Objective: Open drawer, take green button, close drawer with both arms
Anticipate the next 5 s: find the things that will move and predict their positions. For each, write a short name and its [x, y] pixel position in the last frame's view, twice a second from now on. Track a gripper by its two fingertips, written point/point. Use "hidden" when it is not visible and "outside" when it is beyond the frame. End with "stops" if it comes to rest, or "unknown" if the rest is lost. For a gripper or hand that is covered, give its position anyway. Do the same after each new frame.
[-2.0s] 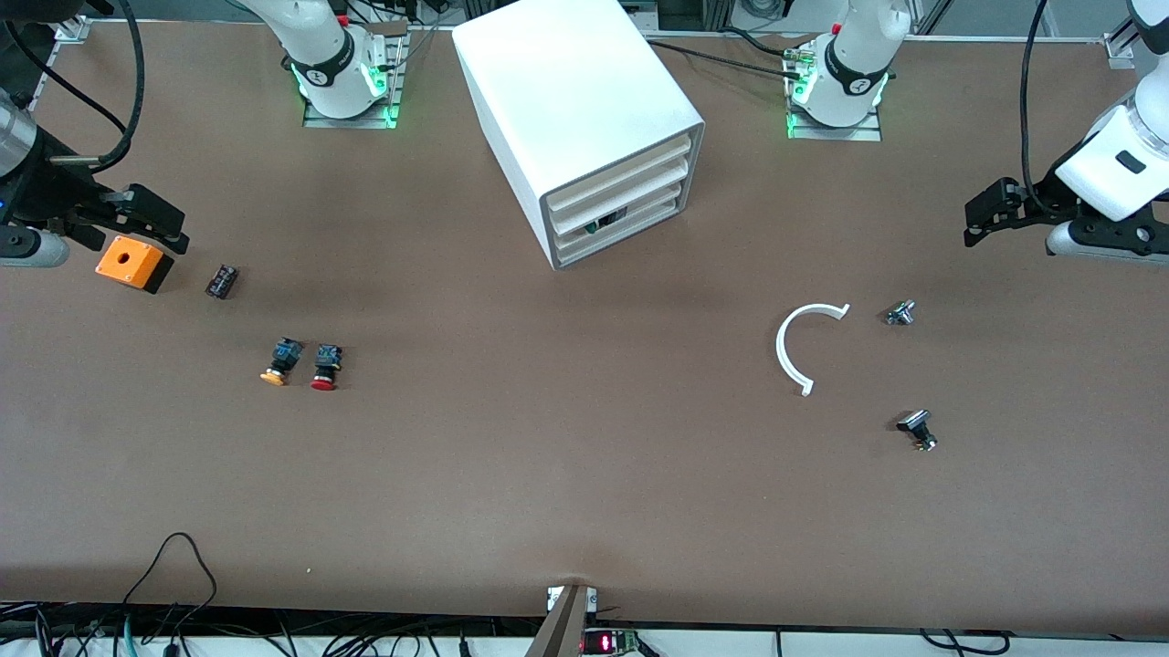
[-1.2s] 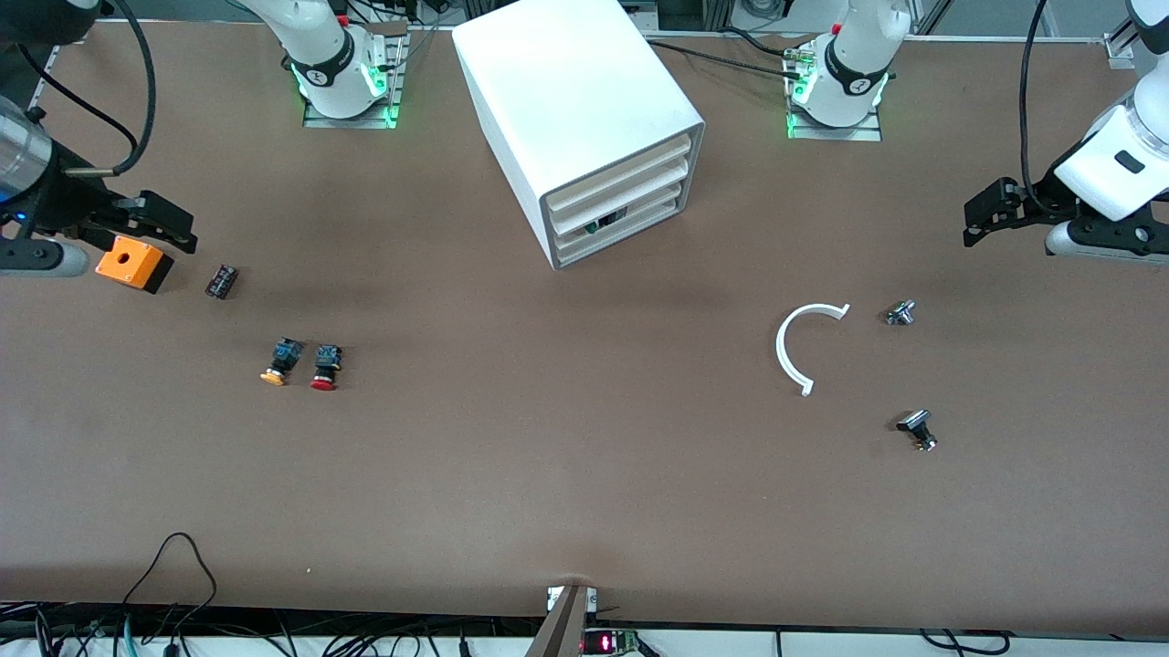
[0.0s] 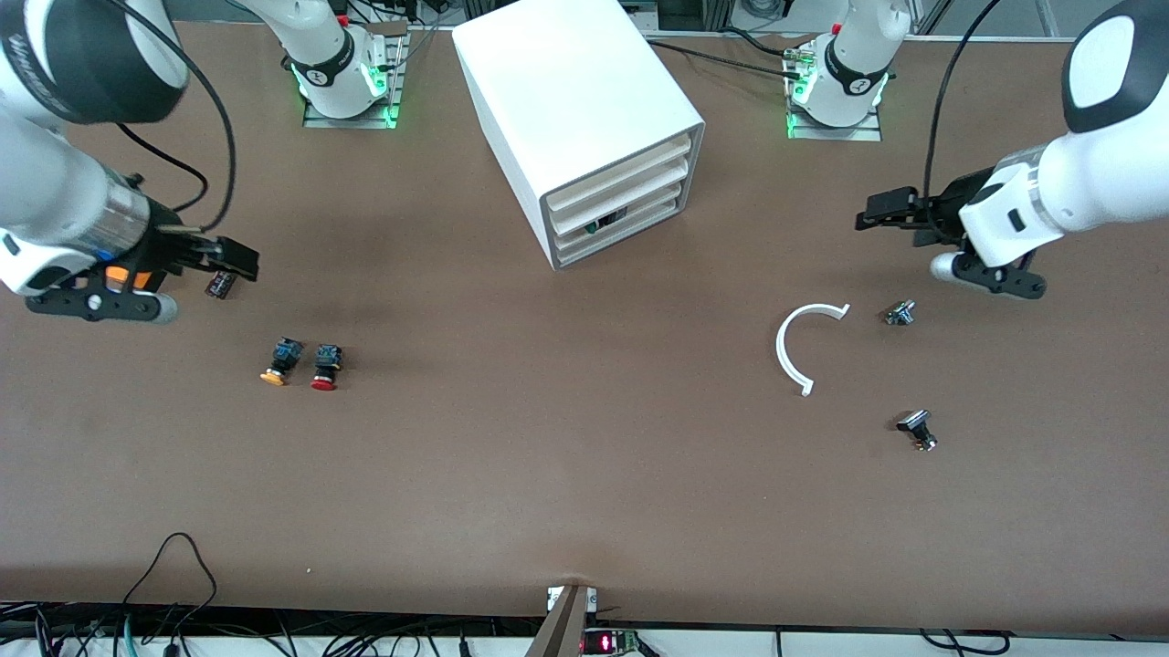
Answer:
white bottom drawer: [590, 183] [590, 183] [590, 183] [590, 183] [590, 183] [590, 183] [590, 183] [590, 183] [593, 189] [617, 225] [632, 248]
green push button: [605, 221] [605, 221] [605, 221] [605, 221] [605, 221] [605, 221] [605, 221] [605, 221] [608, 227] [630, 269] [645, 292]
robot's left gripper: [859, 223]/[913, 239] [784, 228]/[822, 249] [737, 254]/[756, 280] [701, 236]/[708, 261] [676, 216]/[679, 235] [657, 210]/[659, 228] [645, 201]/[646, 215] [644, 204]/[644, 208] [648, 217]/[648, 221] [672, 258]/[672, 262] [693, 279]/[697, 290]
robot's right gripper: [182, 268]/[250, 273] [269, 310]/[330, 324] [347, 329]/[401, 348] [410, 322]/[458, 348] [453, 321]/[498, 349] [483, 320]/[527, 350] [501, 325]/[544, 358] [520, 331]/[561, 366] [545, 326]/[585, 363] [588, 314]/[626, 352] [627, 279]/[666, 312]

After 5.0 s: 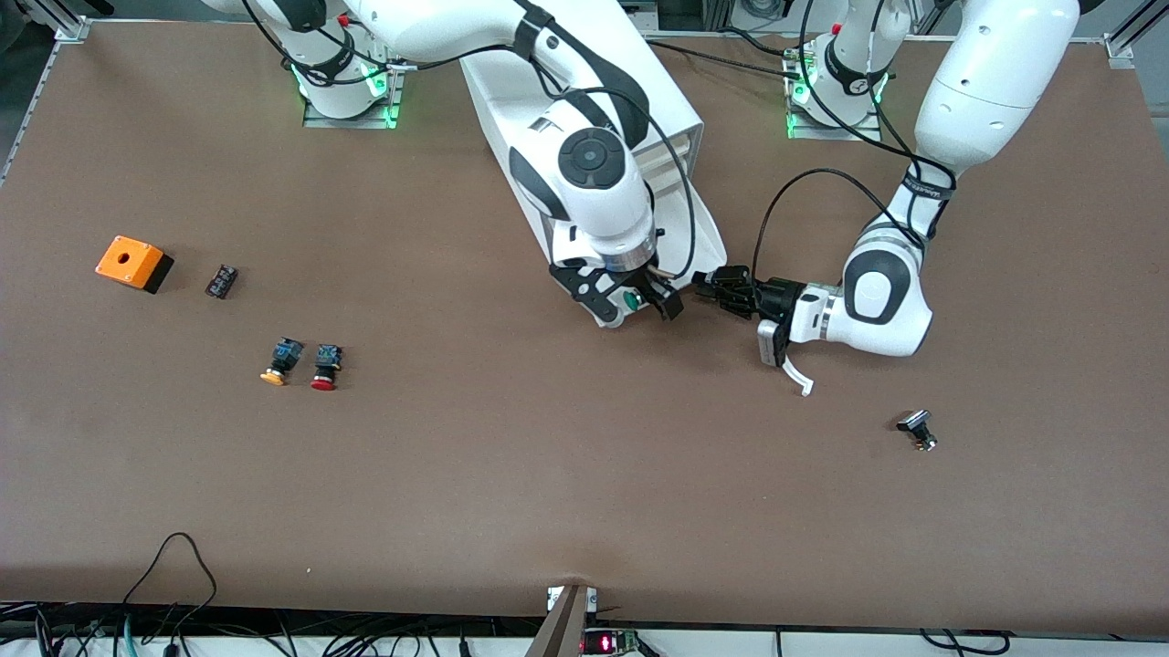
white bottom drawer: [632, 248] [632, 248] [632, 248] [632, 248] [632, 248] [632, 248] [632, 248] [631, 248] [631, 247] [627, 241] [610, 215]
green push button: [645, 292] [645, 292] [645, 292] [645, 292] [619, 303] [520, 342] [428, 372] [396, 377] [382, 375] [371, 374] [372, 373]
robot's left gripper: [692, 278]/[695, 288] [723, 278]/[733, 302] [762, 281]/[787, 300] [787, 277]/[830, 288] [812, 298]/[874, 314] [809, 345]/[870, 349] [748, 370]/[800, 360] [696, 358]/[741, 339] [661, 316]/[703, 297] [647, 299]/[688, 279] [631, 278]/[673, 258]
robot's right gripper: [625, 281]/[665, 314] [626, 273]/[665, 303] [633, 277]/[663, 300] [643, 284]/[656, 294] [605, 303]/[621, 311] [512, 342]/[531, 345] [418, 369]/[435, 370] [364, 373]/[380, 373] [347, 370]/[380, 371] [306, 384]/[358, 384] [237, 363]/[298, 360]

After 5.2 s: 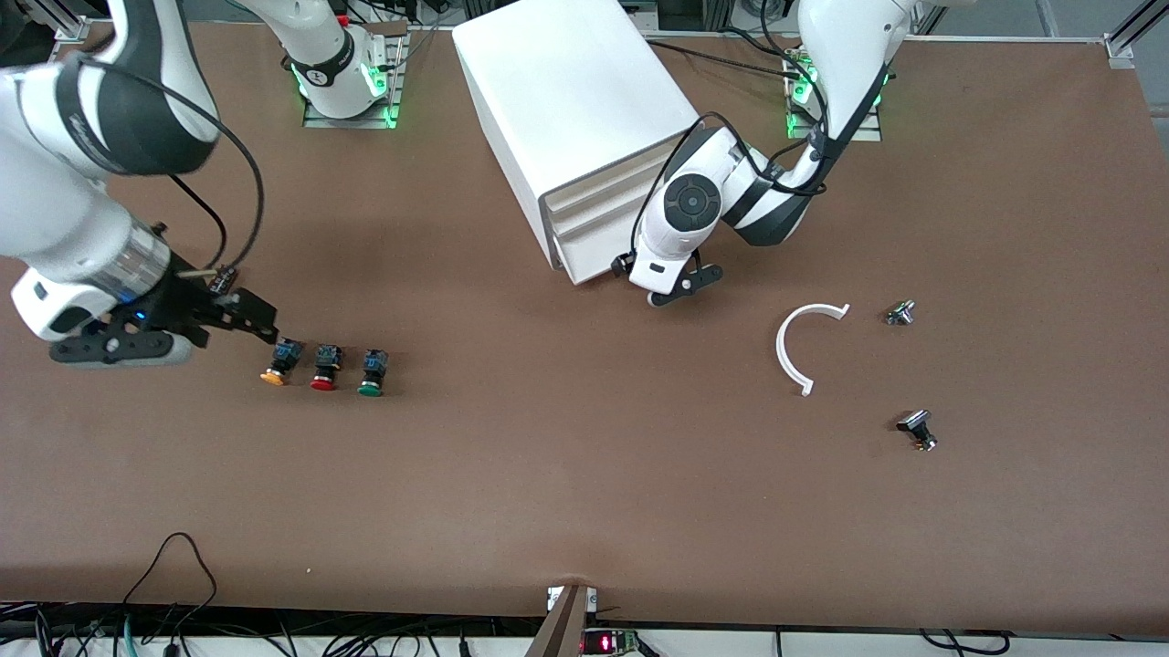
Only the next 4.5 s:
white bottom drawer: [605, 206] [595, 191] [592, 184] stops
robot's left gripper: [626, 268]/[668, 249] [614, 250]/[655, 231] [607, 239]/[648, 219] [605, 234]/[646, 215] [614, 248]/[657, 229] [710, 277]/[765, 260] [833, 278]/[900, 280] [946, 268]/[1021, 285] [964, 259]/[1035, 265] [977, 254]/[1047, 258]
robot's right gripper: [210, 343]/[274, 341] [148, 253]/[220, 256] [123, 203]/[198, 208] [124, 204]/[198, 209] [124, 204]/[199, 209] [131, 217]/[205, 222] [107, 204]/[183, 210] stops

